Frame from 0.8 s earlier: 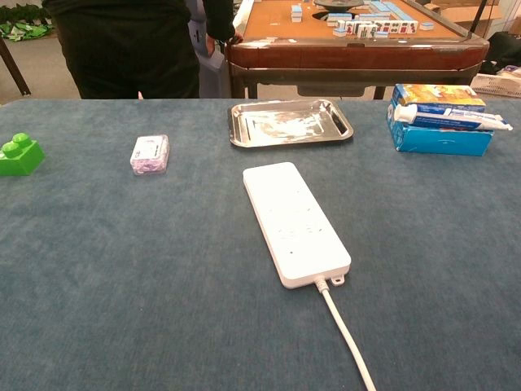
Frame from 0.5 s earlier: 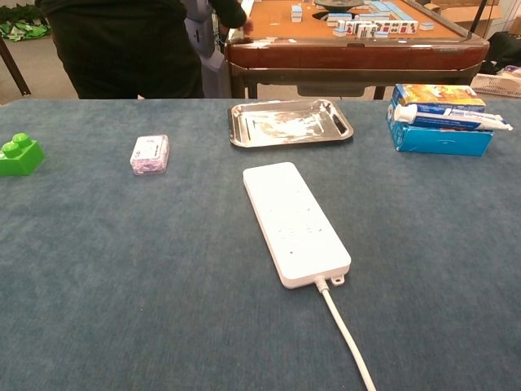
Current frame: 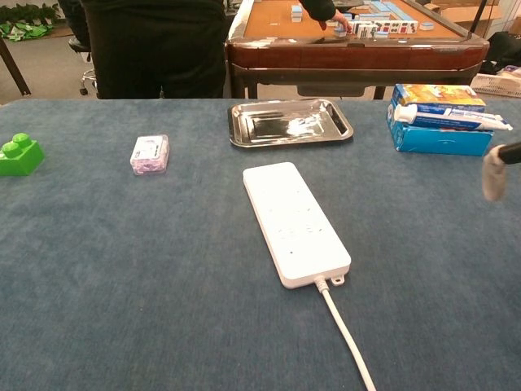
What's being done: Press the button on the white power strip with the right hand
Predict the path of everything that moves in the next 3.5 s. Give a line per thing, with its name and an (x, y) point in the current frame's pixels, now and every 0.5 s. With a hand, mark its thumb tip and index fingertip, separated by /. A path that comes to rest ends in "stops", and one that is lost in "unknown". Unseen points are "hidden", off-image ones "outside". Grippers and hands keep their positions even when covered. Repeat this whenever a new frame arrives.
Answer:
right robot hand: (519, 163)/(493, 198) (408, 197)/(394, 224) (364, 214)/(343, 233) (338, 228)/(311, 241) (335, 233)/(309, 249) (333, 229)/(306, 244) (400, 182)/(364, 183) outside

